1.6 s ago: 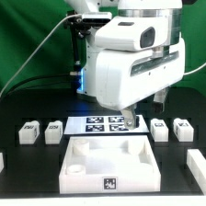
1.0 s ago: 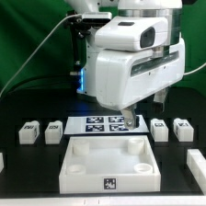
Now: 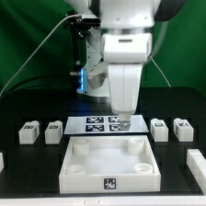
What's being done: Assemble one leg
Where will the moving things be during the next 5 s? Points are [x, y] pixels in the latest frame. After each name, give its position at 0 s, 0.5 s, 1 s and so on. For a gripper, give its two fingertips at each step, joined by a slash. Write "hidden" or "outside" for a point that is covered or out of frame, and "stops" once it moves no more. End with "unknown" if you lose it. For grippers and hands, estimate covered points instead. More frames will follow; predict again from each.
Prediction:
white square tabletop: [110, 165] [110, 165] [110, 165] [109, 168] [108, 171] [125, 173] [142, 176] [152, 178] stops
gripper: [123, 128]/[123, 115] [113, 155]/[112, 140] [113, 156]/[113, 144] [113, 151]/[113, 149] [113, 150]/[113, 149] [127, 156]/[126, 154] [150, 157]/[149, 156] [149, 157]/[149, 156] [151, 164]/[146, 150] [151, 165]/[146, 149] [151, 159]/[151, 144]

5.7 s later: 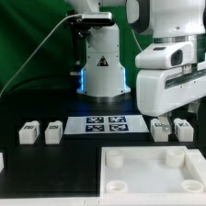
white table leg with tags: [183, 130] [183, 130] [183, 130] [183, 130] [183, 130] [183, 130] [183, 130] hidden hidden [183, 111] [182, 89]
gripper: [172, 132]/[191, 122] [184, 125]/outside [182, 124]/outside [181, 123]/outside [176, 119]/[204, 118] [178, 126]/outside [179, 131]/outside [184, 132]/[201, 131] [186, 132]/[199, 131] [185, 128]/[198, 127] [180, 85]/[195, 84]

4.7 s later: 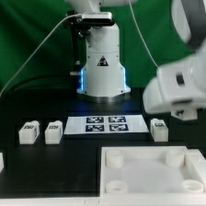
white table leg with tags: [183, 111] [182, 89] [180, 87] [180, 92] [188, 117] [195, 139] [194, 157] [194, 164] [194, 166] stops
gripper: [182, 110]/[196, 109] [182, 92]/[198, 90] [169, 63]/[188, 60] [166, 64]/[185, 62] [183, 86]/[203, 84] [183, 123]/[203, 119] [184, 139]/[204, 136] [184, 147]/[204, 143] [182, 149]/outside [173, 150]/outside [173, 150]/outside

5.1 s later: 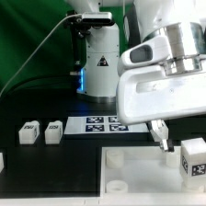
white table leg with tags: [194, 166] [194, 166] [194, 166] [194, 166] [195, 166] [191, 163] [195, 163] [198, 164] stops
gripper: [173, 150]/outside [170, 147]/outside [174, 155]/outside [185, 153]/outside [184, 150]/outside [183, 146]/[202, 149] [193, 144]/[203, 151] [187, 141]/outside [179, 140]/outside [173, 155]/outside [184, 154]/outside

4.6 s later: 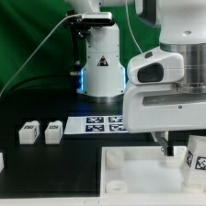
white table leg with tags: [198, 164] [197, 163] [196, 163] [195, 164] [197, 165] [199, 165] [197, 165] [194, 164] stops
gripper: [174, 155]/outside [187, 153]/outside [191, 153]/outside [196, 153]/[204, 162] [185, 150]/outside [176, 156]/outside [178, 159]/outside [182, 158]/[204, 159] [181, 154]/[192, 161] [186, 153]/[194, 160] [179, 150]/outside

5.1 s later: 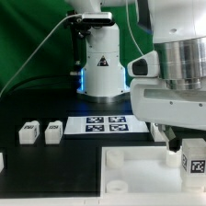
gripper: [178, 151]/outside [173, 155]/outside [184, 155]/[204, 155] [188, 153]/[203, 159] [198, 152]/[204, 160] [192, 150]/outside [183, 153]/outside [165, 160]/outside [180, 157]/[201, 158] [181, 155]/[195, 162] [185, 154]/[190, 163]

